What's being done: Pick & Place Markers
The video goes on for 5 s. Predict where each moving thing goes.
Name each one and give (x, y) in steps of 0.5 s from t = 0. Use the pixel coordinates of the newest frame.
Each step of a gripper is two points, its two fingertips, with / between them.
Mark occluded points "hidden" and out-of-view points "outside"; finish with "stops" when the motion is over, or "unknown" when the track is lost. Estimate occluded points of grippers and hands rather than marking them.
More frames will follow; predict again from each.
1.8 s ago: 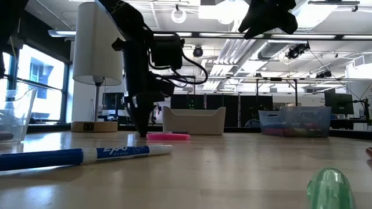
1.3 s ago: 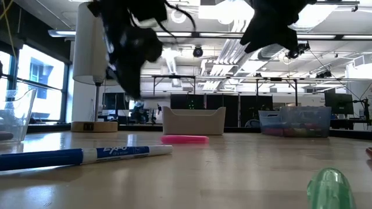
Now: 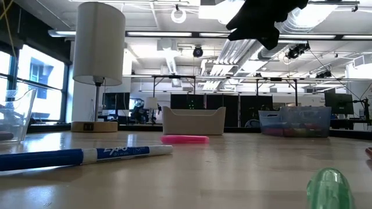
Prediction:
pink highlighter: (184, 139) (184, 139) (184, 139) (184, 139) (184, 139) (184, 139) (184, 139) (184, 132) (182, 97) (181, 61) hidden
robot's left gripper: outside outside outside (58, 31)/(58, 30) (98, 55)/(98, 55) (77, 67)/(77, 67) (73, 65)/(73, 65) (73, 65)/(73, 65) (83, 61)/(83, 61) (106, 58)/(106, 58) (113, 57)/(113, 57)
robot's right gripper: (226, 28)/(227, 37) (226, 28)/(227, 37) (226, 28)/(227, 37) (226, 28)/(228, 37) (223, 28)/(223, 28) (192, 65)/(192, 66) (176, 124)/(175, 123) (193, 148)/(192, 146) (188, 138)/(188, 138) (179, 62)/(180, 62) (201, 100)/(202, 101)

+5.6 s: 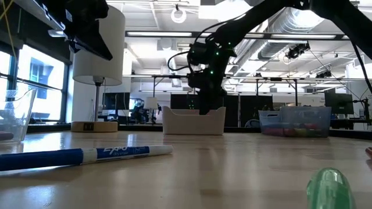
brown Expo marker: (370, 153) (370, 153) (370, 153) (370, 153) (370, 153) (370, 153) (370, 153) (370, 153) (369, 154) (367, 157) (366, 160)
robot's right gripper: (201, 113)/(203, 113) (204, 105)/(206, 106) (203, 60)/(203, 60) (237, 33)/(237, 33) outside outside outside outside outside outside outside

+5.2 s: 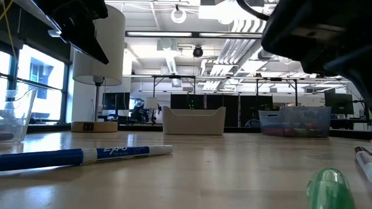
blue Expo marker: (83, 156) (83, 156) (83, 156) (83, 156) (83, 156) (83, 156) (83, 156) (83, 156) (82, 155) (81, 153) (68, 92)
orange highlighter: hidden (276, 63) (205, 70) (207, 109) hidden hidden hidden hidden hidden hidden hidden
robot's left gripper: (108, 62)/(108, 62) (110, 61)/(110, 60) (124, 48)/(124, 47) (130, 60)/(130, 60) (127, 66)/(128, 62) (138, 62)/(143, 56) (153, 79)/(163, 72) (124, 122)/(135, 118) (102, 154)/(113, 156) (84, 174)/(86, 175) (83, 98)/(84, 98)
robot's right gripper: outside (245, 57)/(249, 59) (199, 63)/(200, 64) (202, 105)/(204, 106) (204, 96)/(210, 99) (227, 49)/(232, 54) (294, 32)/(295, 43) (302, 28)/(301, 40) (302, 27)/(301, 39) (301, 25)/(300, 37) (300, 23)/(298, 35)

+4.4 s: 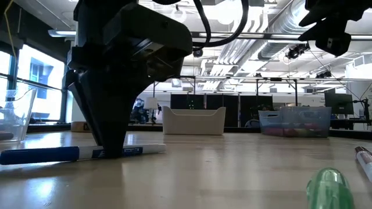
blue Expo marker: (81, 153) (71, 108) (42, 43) hidden hidden hidden hidden hidden hidden hidden hidden
green highlighter: (331, 192) (331, 192) (331, 192) (331, 192) (331, 192) (331, 192) (331, 192) (331, 192) (331, 192) (331, 192) (312, 191)
robot's left gripper: (87, 175)/(88, 176) (82, 112)/(82, 112) (55, 29)/(55, 29) outside outside outside (89, 24)/(90, 23) (131, 58)/(131, 58) (65, 88)/(65, 88) (27, 93)/(27, 93) (0, 91)/(0, 91)
robot's right gripper: (301, 26)/(300, 38) (300, 23)/(298, 36) (299, 23)/(298, 35) (299, 23)/(297, 35) (299, 24)/(297, 37) (298, 26)/(296, 37) (300, 26)/(296, 37) (309, 46)/(307, 48) (320, 54)/(320, 54) (287, 69)/(274, 71) outside/(296, 155)

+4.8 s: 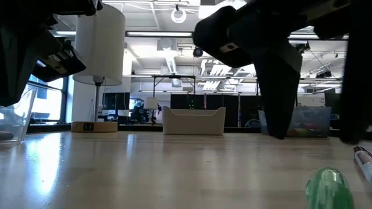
green highlighter: (331, 192) (302, 192) (315, 172) (236, 78) (219, 89) (202, 99) hidden hidden hidden hidden hidden
robot's left gripper: (0, 91)/(0, 91) (2, 89)/(2, 89) (0, 89)/(0, 89) (71, 98)/(71, 98) (148, 93)/(148, 93) (183, 84)/(183, 84) (184, 84)/(184, 84) (181, 83)/(182, 83) (199, 78)/(209, 68) (247, 52)/(266, 38) (284, 84)/(319, 69)
robot's right gripper: (346, 142)/(284, 136) outside/(306, 203) outside (269, 76)/(266, 77) (251, 63)/(251, 64) (204, 87)/(204, 87) (205, 113)/(207, 113) (222, 79)/(225, 80) (289, 64)/(289, 64) (323, 76)/(323, 76) (330, 74)/(330, 74)

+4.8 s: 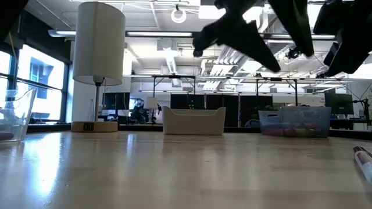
brown Expo marker: (364, 162) (352, 164) (330, 161) (295, 153) (312, 151) (323, 151) (298, 151) (283, 151) (272, 150) (260, 150) (256, 146)
robot's left gripper: (279, 60)/(309, 43) (305, 118)/(350, 107) (327, 163)/outside (206, 177)/(223, 190) (212, 169)/(213, 169) (249, 120)/(250, 120) (310, 100)/(313, 99) (267, 117)/(266, 114) (251, 133)/(227, 136) (227, 159)/(219, 160) (231, 159)/(231, 159)
robot's right gripper: (329, 74)/(329, 74) (331, 73)/(331, 73) (333, 72)/(333, 72) (333, 68)/(332, 68) (331, 68)/(331, 68) (331, 68)/(330, 68) (332, 67)/(332, 67) (321, 69)/(321, 69) (313, 69)/(313, 69) (308, 69)/(308, 69) (309, 69)/(309, 69)

